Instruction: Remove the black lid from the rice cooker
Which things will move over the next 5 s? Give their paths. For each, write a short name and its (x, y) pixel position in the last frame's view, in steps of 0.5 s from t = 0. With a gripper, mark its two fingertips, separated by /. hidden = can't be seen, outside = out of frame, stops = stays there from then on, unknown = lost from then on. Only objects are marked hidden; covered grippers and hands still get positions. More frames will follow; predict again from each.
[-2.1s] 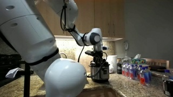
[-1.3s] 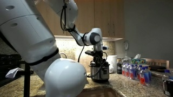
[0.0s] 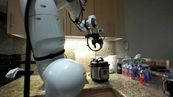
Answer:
black rice cooker lid: (99, 63) (99, 63) (99, 63) (99, 63) (99, 63) (99, 63) (99, 63) (98, 61) (98, 59) (100, 59) (103, 60)
gripper: (101, 48)/(96, 48) (101, 51)/(96, 51) (104, 56)/(98, 54) (103, 59)/(97, 56) (100, 60)/(96, 55) (97, 60)/(95, 56) (97, 59)/(96, 57) (96, 57)/(96, 57) (95, 55)/(95, 54) (99, 55)/(99, 54) (101, 56)/(101, 56)

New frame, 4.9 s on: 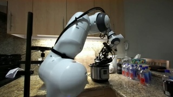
black rice cooker lid: (103, 60) (103, 61) (105, 60) (107, 59) (112, 59) (112, 60) (113, 60) (114, 60) (119, 60) (125, 60) (129, 64)
gripper: (101, 56)/(101, 56) (101, 58)/(101, 58) (102, 56)/(102, 56) (104, 55)/(104, 55) (109, 55)/(109, 55) (109, 57)/(109, 56) (109, 57)/(109, 56) (111, 57)/(111, 57) (115, 55)/(115, 55) (122, 56)/(121, 55) (126, 59)/(126, 58)

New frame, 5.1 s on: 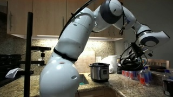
black rice cooker lid: (130, 65) (135, 69) (139, 73) (141, 76) (145, 81) (152, 87) (158, 93) (160, 94) stops
gripper: (127, 59)/(127, 59) (130, 63)/(130, 62) (136, 67)/(136, 66) (137, 67)/(137, 67) (139, 75)/(138, 74) (152, 83)/(152, 82) (155, 89)/(154, 88) (158, 89)/(156, 87) (165, 91)/(161, 83) (170, 89)/(162, 77) outside/(165, 70)

